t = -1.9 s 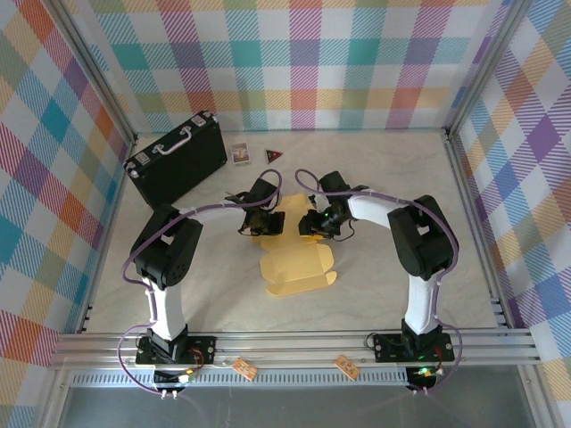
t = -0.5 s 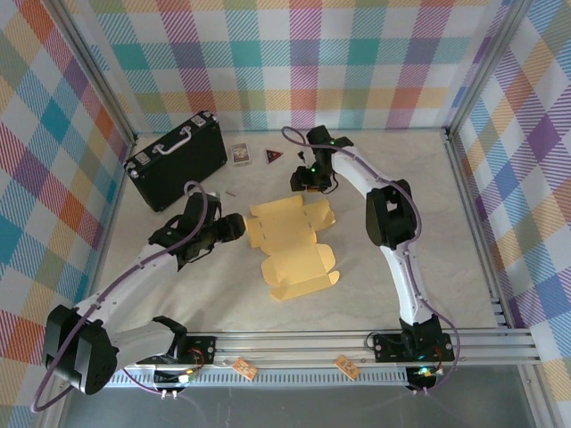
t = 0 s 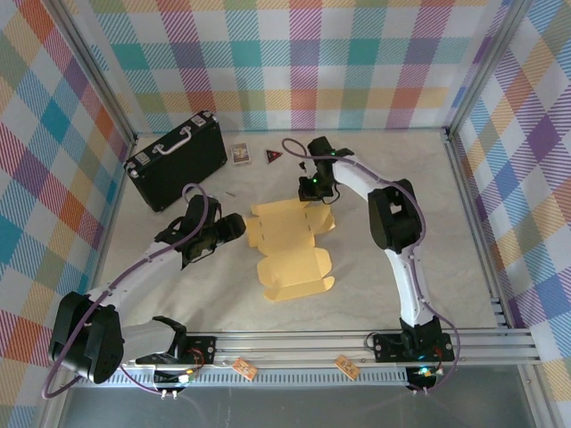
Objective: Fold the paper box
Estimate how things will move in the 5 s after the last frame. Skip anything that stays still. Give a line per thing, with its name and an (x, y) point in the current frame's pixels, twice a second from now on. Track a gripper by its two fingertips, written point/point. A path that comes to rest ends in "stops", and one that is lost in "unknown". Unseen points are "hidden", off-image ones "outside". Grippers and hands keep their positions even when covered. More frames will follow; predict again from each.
yellow paper box: (288, 247) (285, 239) (285, 264) (285, 262) (287, 261) (288, 262) (289, 263) stops
robot's left gripper: (219, 232)/(238, 224) (216, 217)/(234, 208) (218, 213)/(235, 205) (227, 198)/(249, 200) (267, 210)/(277, 228) (272, 213)/(277, 224) (278, 224)/(279, 224) (275, 223)/(275, 223) (284, 226)/(284, 227) (287, 229)/(287, 229) (293, 230)/(293, 230)
robot's right gripper: (303, 200)/(304, 200) (305, 192)/(305, 191) (303, 212)/(304, 211) (304, 212)/(304, 211) (304, 212)/(304, 211) (303, 213)/(304, 212) (304, 215)/(305, 213) (311, 213)/(326, 196) (326, 180)/(349, 173) (317, 191)/(330, 178) (311, 202)/(316, 187)

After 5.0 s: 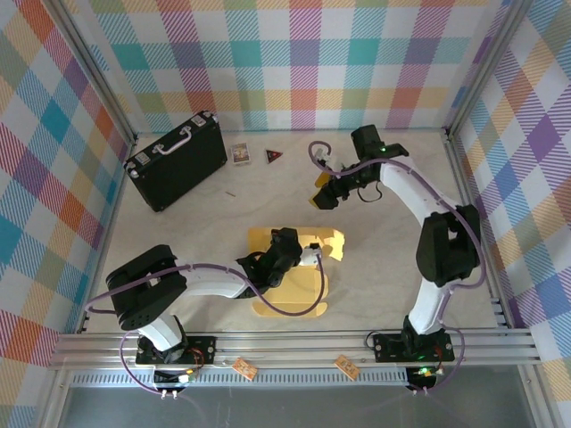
yellow paper box: (290, 267) (292, 265) (294, 267) (295, 267) (294, 262) (292, 257) (294, 260) (293, 264) (292, 268) (290, 273) (286, 282)
robot's left gripper: (293, 230)/(293, 231) (297, 229)/(297, 229) (297, 231)/(297, 231) (300, 230)/(300, 230) (295, 229)/(295, 230) (292, 220)/(292, 220) (293, 222)/(293, 222) (293, 223)/(293, 223) (292, 223)/(292, 223) (282, 207)/(290, 226) (262, 204)/(276, 221)
robot's right gripper: (311, 202)/(317, 187) (301, 220)/(304, 204) (301, 231)/(303, 216) (307, 232)/(309, 214) (313, 216)/(321, 200) (315, 216)/(320, 204) (310, 222)/(313, 210) (304, 236)/(306, 226) (300, 242)/(302, 232) (295, 237)/(297, 227) (293, 241)/(294, 235)

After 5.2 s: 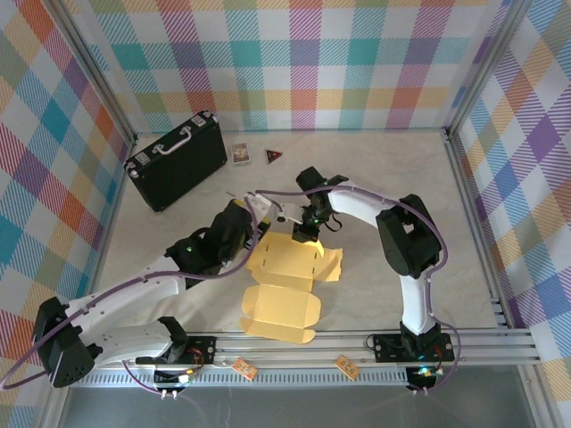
yellow paper box: (286, 284) (290, 274) (286, 264) (283, 252) (282, 239) (285, 242) stops
robot's left gripper: (243, 204)/(261, 216) (204, 213)/(232, 215) (200, 236)/(228, 231) (204, 245)/(230, 239) (195, 239)/(220, 230) (205, 236)/(229, 228) (214, 218)/(238, 218) (228, 213)/(250, 213) (228, 214)/(248, 213) (242, 218)/(259, 216) (248, 227)/(263, 225)
robot's right gripper: (294, 240)/(294, 239) (298, 229)/(298, 229) (289, 218)/(289, 218) (281, 219)/(281, 219) (283, 206)/(283, 206) (283, 216)/(283, 215) stops

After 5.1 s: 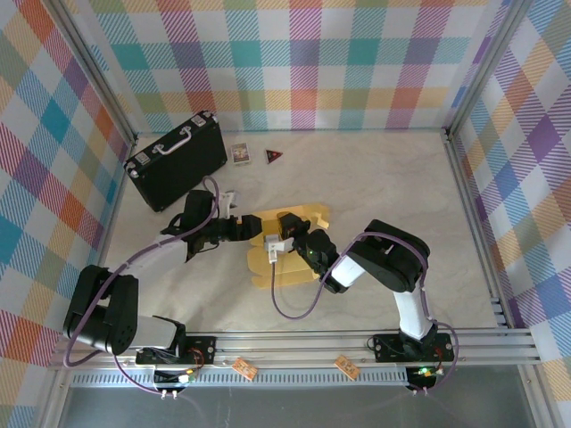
robot's left gripper: (248, 227)/(263, 225) (249, 229)/(261, 228) (251, 234)/(264, 237) (252, 231)/(263, 236) (252, 227)/(260, 230) (249, 219)/(259, 224) (254, 219)/(258, 221) (253, 217)/(256, 218) (250, 217)/(252, 217) (249, 219)/(251, 219) (247, 220)/(249, 221)
robot's right gripper: (280, 215)/(280, 215) (280, 215)/(280, 215) (280, 215)/(280, 215) (281, 214)/(281, 213) (282, 213)/(282, 212) (282, 213)/(282, 212) (282, 212)/(282, 212) (281, 213)/(281, 212) (280, 216)/(289, 199) (325, 202)/(346, 188) (323, 216)/(340, 214)

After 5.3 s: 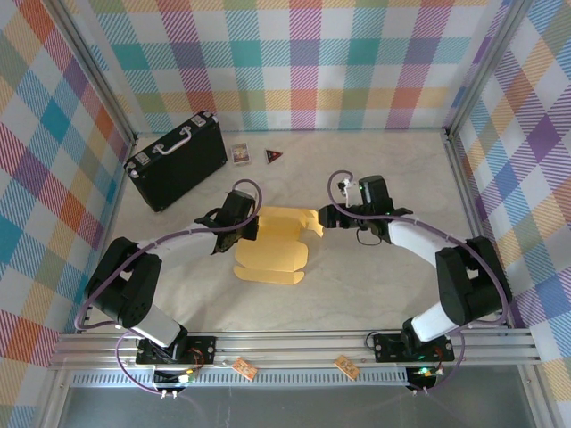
yellow paper box: (275, 243) (274, 243) (273, 242) (273, 242) (272, 243) (272, 243) (271, 244) (269, 245) (266, 247) stops
robot's right gripper: (319, 215)/(335, 214) (321, 213)/(336, 212) (318, 216)/(332, 216) (320, 215)/(334, 214) (320, 209)/(335, 208) (314, 211)/(327, 212) (305, 219)/(316, 218) (300, 223)/(310, 222) (292, 228)/(303, 225) (290, 233)/(301, 225) (287, 245)/(297, 233)

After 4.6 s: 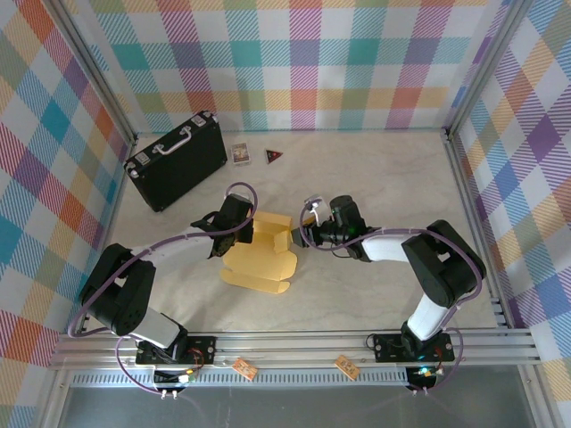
yellow paper box: (263, 249) (266, 248) (269, 246) (270, 245) (274, 244) stops
robot's right gripper: (290, 233)/(302, 225) (284, 249)/(294, 235) (285, 235)/(296, 224) (289, 226)/(298, 219) (292, 224)/(300, 219) (295, 218)/(299, 215) (298, 215)/(301, 213) (295, 221)/(300, 218) (294, 220)/(302, 216) (293, 221)/(306, 214) (294, 216)/(302, 211)

